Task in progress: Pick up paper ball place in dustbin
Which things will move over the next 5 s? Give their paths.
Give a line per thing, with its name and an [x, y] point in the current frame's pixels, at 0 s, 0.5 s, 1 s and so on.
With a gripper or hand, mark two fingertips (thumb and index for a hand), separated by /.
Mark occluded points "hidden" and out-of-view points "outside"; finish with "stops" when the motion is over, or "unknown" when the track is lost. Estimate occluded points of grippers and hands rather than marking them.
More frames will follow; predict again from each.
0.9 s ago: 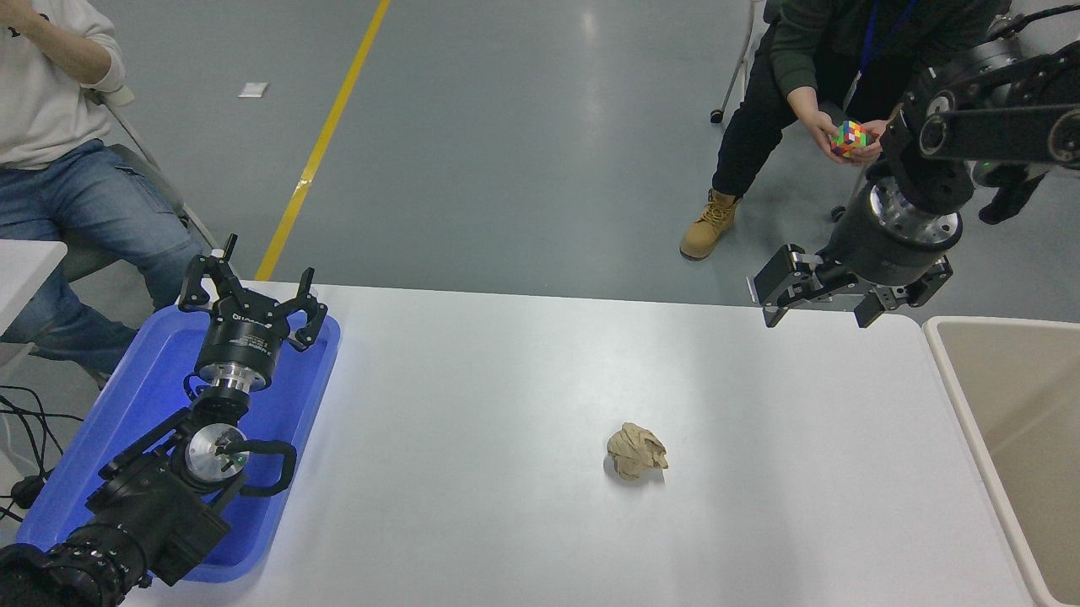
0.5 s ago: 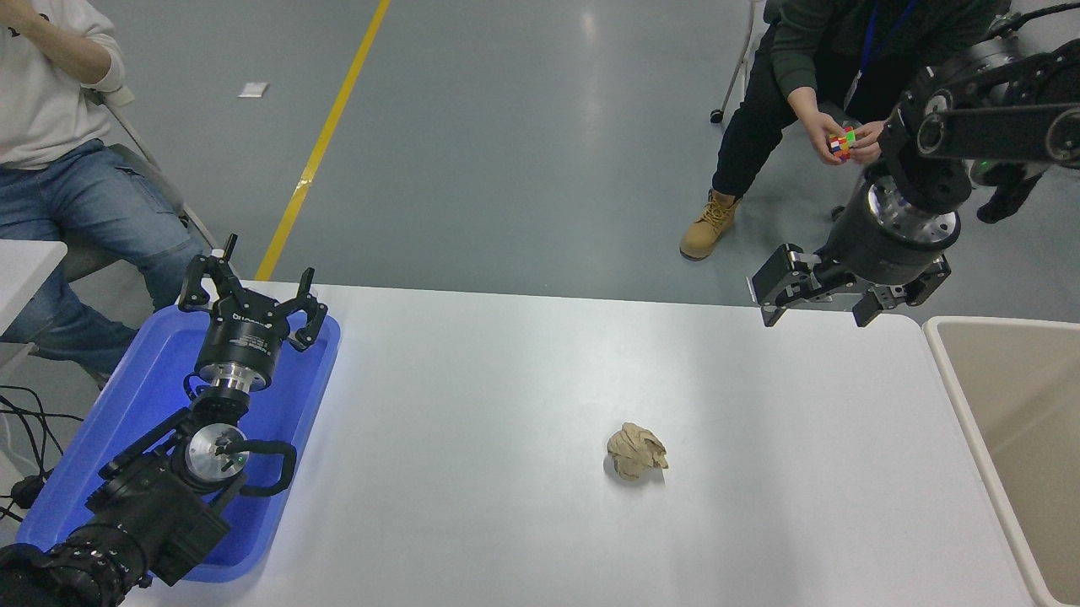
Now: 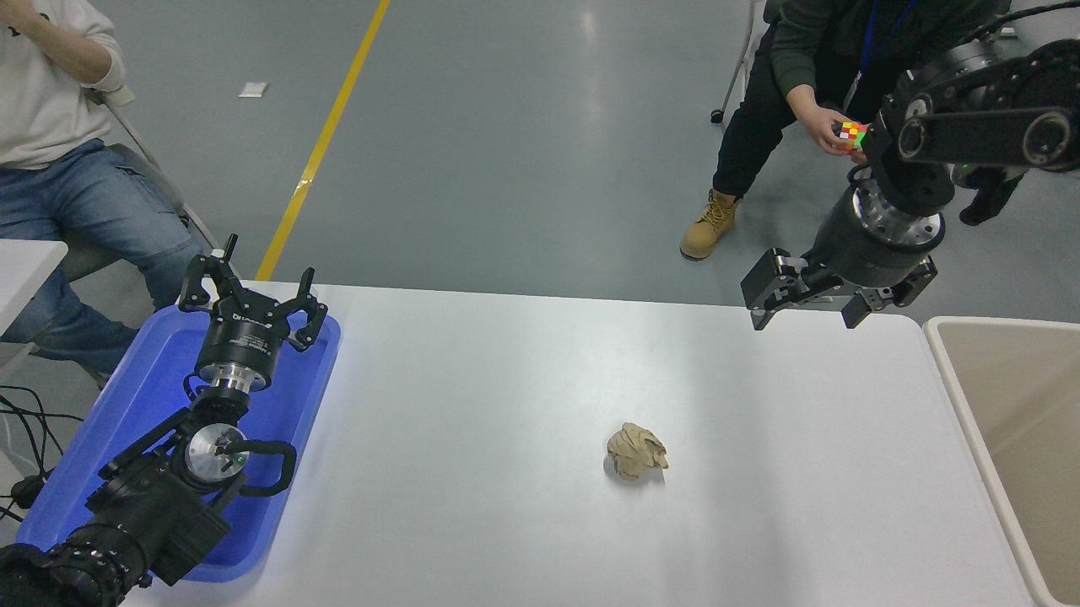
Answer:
crumpled brown paper ball: [636, 450] [636, 450] [636, 450] [636, 450] [636, 450] [636, 450] [636, 450] [636, 450] [635, 451] [629, 439] [614, 398]
robot's right gripper: [765, 320]/[849, 319] [752, 319]/[835, 318] [732, 298]/[813, 299] [679, 305]/[757, 303] [620, 350]/[690, 344] [621, 377]/[684, 379] [615, 411]/[677, 418] [614, 440]/[675, 450] [627, 439]/[659, 444] [642, 435]/[642, 435] [615, 389]/[615, 389]

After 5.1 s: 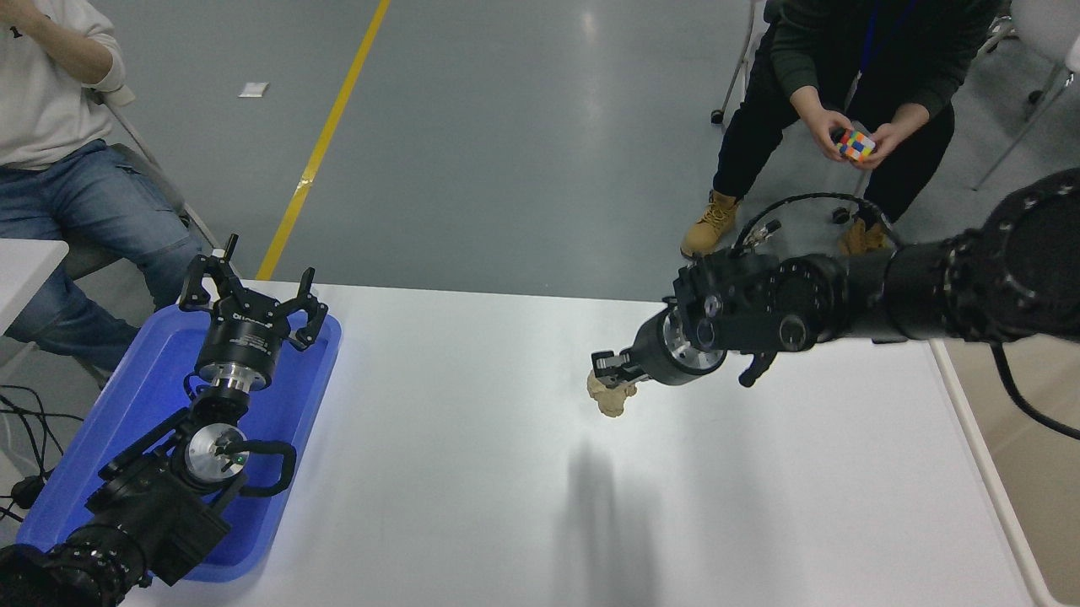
crumpled brown paper ball: [611, 390] [698, 299] [722, 256] [842, 228] [1030, 254] hidden hidden hidden hidden hidden hidden
colorful puzzle cube: [856, 145] hidden hidden [861, 140] [859, 144] [856, 146] [860, 124] [869, 93] hidden [866, 43] [835, 86]
left hand of person in green: [849, 128]/[839, 155] outside outside [847, 132]/[842, 155] [853, 133]/[842, 152] [850, 132]/[842, 155] [853, 107]/[843, 130] [862, 76]/[856, 96] outside [858, 27]/[850, 52] [843, 74]/[827, 99]
right hand of person in green: [872, 135]/[861, 164] outside outside [876, 133]/[869, 157] [872, 135]/[862, 160] [868, 140]/[854, 166] [871, 113]/[860, 142] [877, 81]/[864, 115] outside [887, 34]/[878, 62] [879, 81]/[876, 103]
left hand of person in white: outside [93, 288]/[81, 322] [117, 225]/[109, 250] [133, 159]/[127, 181] [273, 143]/[265, 161] [469, 107]/[463, 128] [514, 106]/[501, 118] [656, 127]/[642, 139] [815, 166]/[796, 175] [956, 275]/[936, 281] [1031, 511]/[1021, 528]
right hand of person in white: outside [121, 116]/[135, 118] [144, 121]/[156, 122] outside outside outside outside outside outside outside outside
robot's right gripper: [621, 377]/[621, 377] [700, 295]/[700, 295] [734, 235]/[734, 235] [820, 220]/[820, 220] [1048, 234]/[1048, 234] outside outside outside outside [1075, 248]/outside [1070, 116]/[1051, 192]

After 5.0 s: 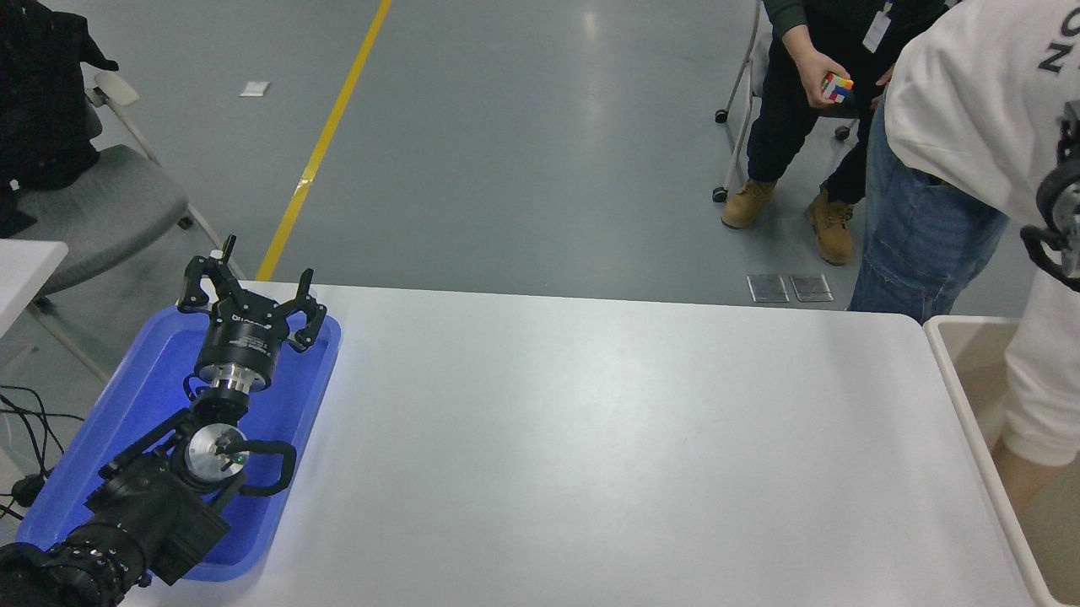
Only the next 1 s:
colorful puzzle cube: [837, 88] [747, 1] [866, 10]
left hand of person in green: [845, 76]/[829, 101] [754, 1]/[739, 6] [863, 3]/[853, 25]
robot's right gripper: [1070, 118]/[1053, 195] outside/[1006, 67] [1001, 100]/[932, 159]

